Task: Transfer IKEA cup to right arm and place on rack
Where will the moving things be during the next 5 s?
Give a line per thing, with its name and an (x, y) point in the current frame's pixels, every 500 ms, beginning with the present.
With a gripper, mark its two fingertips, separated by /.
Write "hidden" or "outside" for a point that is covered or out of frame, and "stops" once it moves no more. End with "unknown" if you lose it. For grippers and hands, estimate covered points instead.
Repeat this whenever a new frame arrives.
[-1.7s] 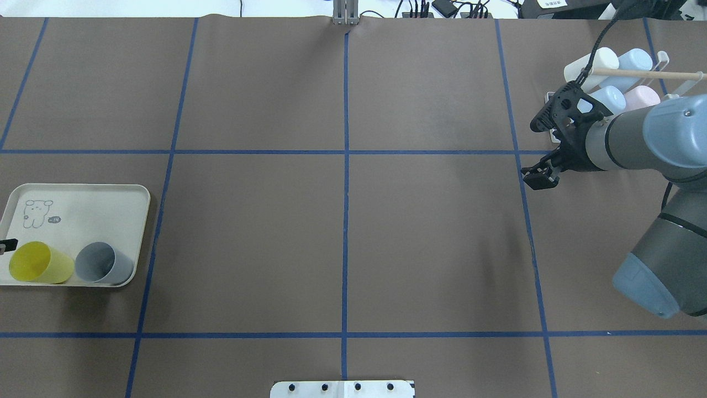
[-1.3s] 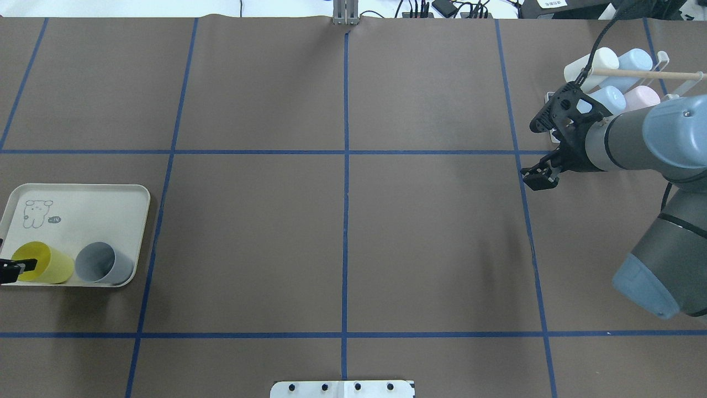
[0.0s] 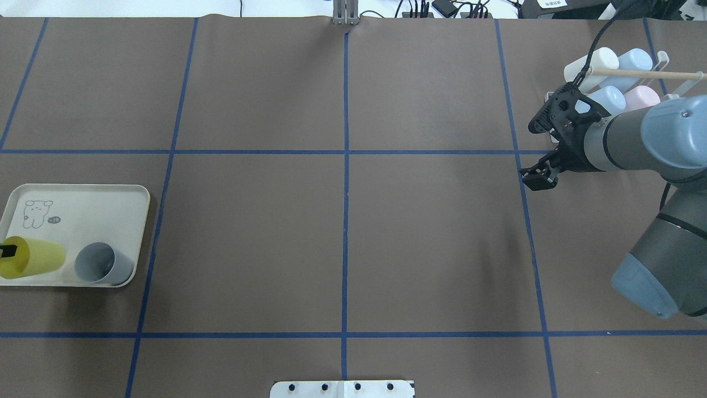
yellow cup: (30, 258) (61, 211) (92, 165) (184, 155) (256, 169) (301, 191) (326, 206) (333, 210) (337, 209) (340, 208) (342, 205)
robot's left gripper: (13, 250)/(14, 251) outside (55, 167)/(55, 167) (163, 154)/(163, 154) (252, 176)/(253, 175) (290, 196)/(290, 196) (304, 210)/(305, 209) (310, 214)/(310, 214) (314, 214)/(315, 213) stops
robot's right gripper: (523, 173)/(551, 138) (502, 170)/(527, 135) (474, 181)/(497, 146) (418, 197)/(440, 159) (363, 217)/(384, 175) (346, 236)/(366, 190) (342, 242)/(360, 194) (341, 241)/(359, 191) (339, 241)/(357, 190) stops

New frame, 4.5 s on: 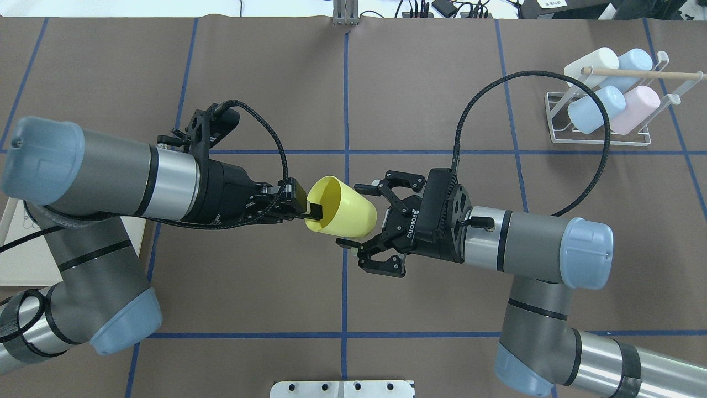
yellow cup: (340, 208) (342, 205) (352, 198) (388, 179) (487, 143) (586, 108) (668, 83) hidden (706, 81) (700, 85) (692, 91)
robot's left gripper: (318, 212)/(319, 211) (318, 211)/(319, 211) (309, 208)/(323, 203) (258, 185)/(291, 172) (217, 177)/(250, 172) (214, 176)/(247, 172) stops
robot's right gripper: (338, 240)/(354, 191) (337, 236)/(352, 193) (341, 229)/(354, 191) (378, 206)/(392, 171) (447, 143)/(464, 111) (562, 108)/(576, 73) (690, 100)/(696, 63) outside outside outside outside/(703, 69)

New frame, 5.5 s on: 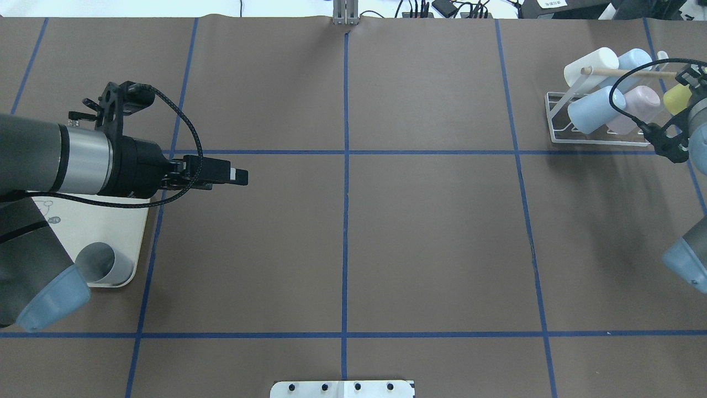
yellow cup: (684, 96) (680, 100) (671, 107) (665, 112) stops
grey cup: (104, 264) (104, 264) (104, 264) (104, 264) (104, 264) (104, 264) (104, 264) (104, 264) (104, 264) (98, 251) (90, 234)
robot's left gripper: (212, 182)/(245, 178) (212, 182)/(244, 178) (212, 183)/(245, 179) (212, 183)/(245, 179) (185, 187)/(217, 185) (108, 185)/(141, 194) (51, 189)/(88, 203) (50, 215)/(87, 229) (72, 241)/(106, 254) (88, 247)/(96, 250) (77, 235)/(78, 235)
robot's right gripper: outside/(696, 70) outside/(690, 74) outside/(684, 74) outside/(676, 69) (694, 97)/(667, 64) (635, 128)/(637, 85) (579, 155)/(604, 116) (555, 176)/(579, 144) (552, 178)/(576, 145) stops

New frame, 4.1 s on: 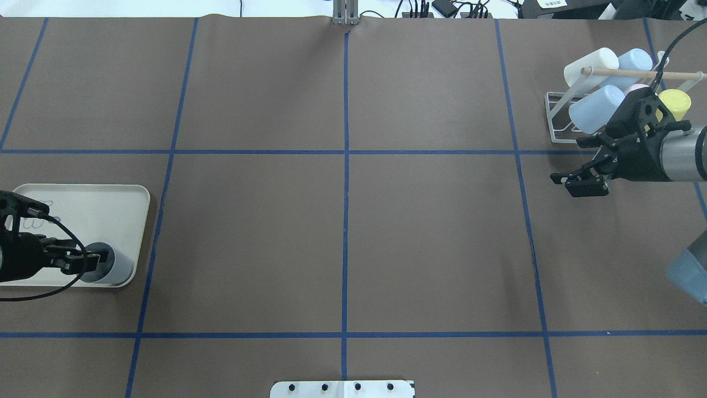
grey cup: (104, 264) (96, 248) (88, 231) (132, 207) (202, 178) (282, 168) (318, 185) (326, 196) stops
robot's left gripper: (72, 242)/(106, 255) (89, 247)/(93, 248) (71, 228)/(73, 228) (104, 200)/(105, 200) (199, 168)/(199, 168) (259, 169)/(259, 168) (291, 185)/(292, 184) (301, 196)/(302, 196) stops
robot's right gripper: (552, 177)/(576, 144) (552, 177)/(575, 144) (547, 175)/(570, 142) (518, 181)/(538, 145) (471, 208)/(486, 168) (372, 230)/(393, 189) (328, 239)/(352, 195) (325, 239)/(349, 194) (325, 238)/(349, 194) (325, 235)/(348, 193) (326, 229)/(345, 193)

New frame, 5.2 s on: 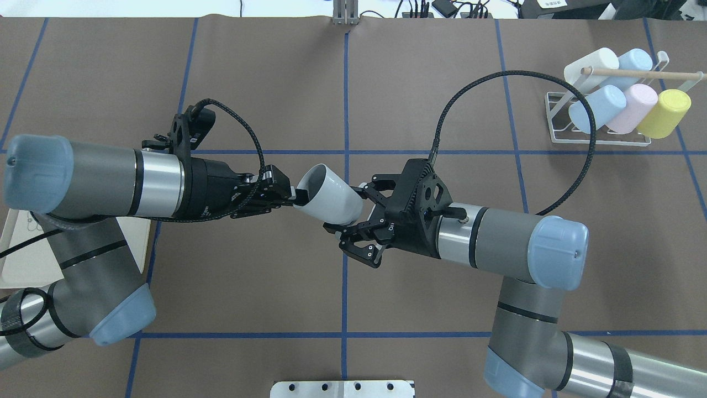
grey cup: (329, 197) (336, 187) (363, 155) (413, 118) (579, 30) (660, 15) (681, 19) (683, 27) (684, 38) (678, 48) hidden
robot's left gripper: (303, 198)/(304, 197) (276, 193)/(301, 180) (199, 164)/(227, 156) (131, 151)/(161, 157) (122, 152)/(152, 160) stops
robot's right gripper: (327, 226)/(343, 193) (333, 220)/(350, 188) (365, 181)/(385, 152) (458, 122)/(479, 91) (591, 57)/(604, 17) (700, 14)/outside outside outside outside/(702, 6) outside/(693, 15) outside/(687, 21)

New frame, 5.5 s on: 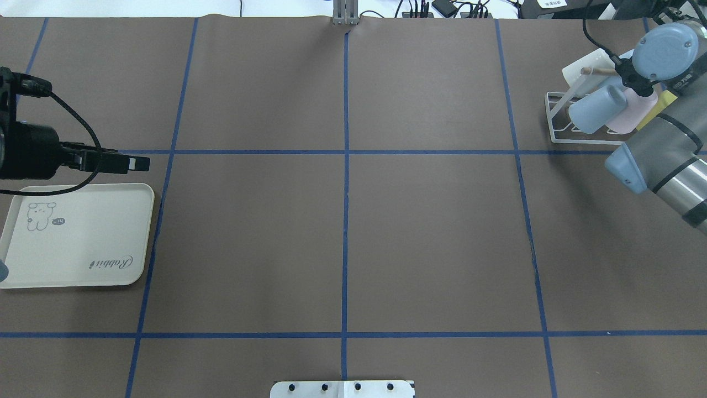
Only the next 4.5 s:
robot's right gripper: (705, 46)/(683, 25) (706, 46)/(684, 25) outside/(687, 27) outside/(684, 29) outside/(683, 28) outside/(678, 22) outside/(691, 3) outside outside outside

